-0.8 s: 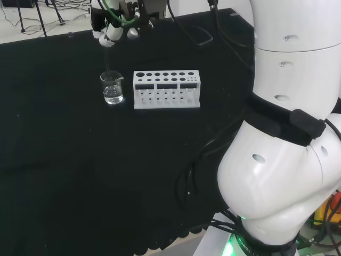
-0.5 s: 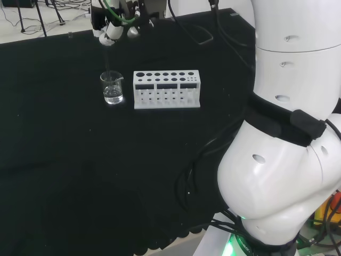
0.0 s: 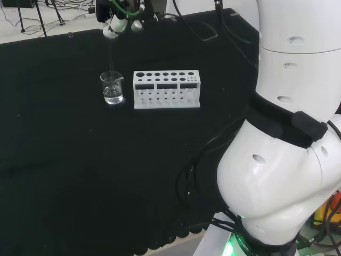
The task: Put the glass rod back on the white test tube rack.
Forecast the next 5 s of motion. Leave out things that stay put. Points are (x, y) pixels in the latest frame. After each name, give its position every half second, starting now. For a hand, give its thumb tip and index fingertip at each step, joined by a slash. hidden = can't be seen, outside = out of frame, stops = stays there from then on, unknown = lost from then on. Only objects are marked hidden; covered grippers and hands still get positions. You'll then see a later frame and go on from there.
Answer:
clear glass rod: (111, 61) (113, 48) (119, 37) (142, 32) (163, 29) (176, 33) (176, 40) (173, 42) stops
five-fingered robot hand: (107, 31)/(112, 36) (109, 18)/(114, 23) (114, 7)/(120, 11) (138, 2)/(144, 6) (161, 0)/(166, 3) (173, 3)/(178, 7) (174, 9)/(179, 14) (170, 12)/(175, 17) stops

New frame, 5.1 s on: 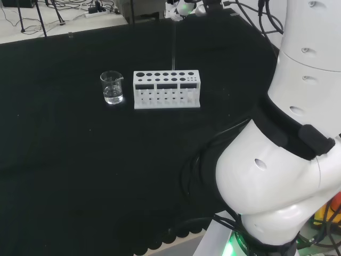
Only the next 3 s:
clear glass rod: (174, 44) (174, 47) (175, 56) (175, 61) (176, 65) (175, 69) (174, 70)
five-fingered robot hand: (171, 14)/(176, 19) (172, 19)/(176, 23) (172, 27)/(176, 31) (173, 31)/(177, 36) (174, 36)/(178, 41) (174, 40)/(178, 45) (173, 42)/(176, 47)

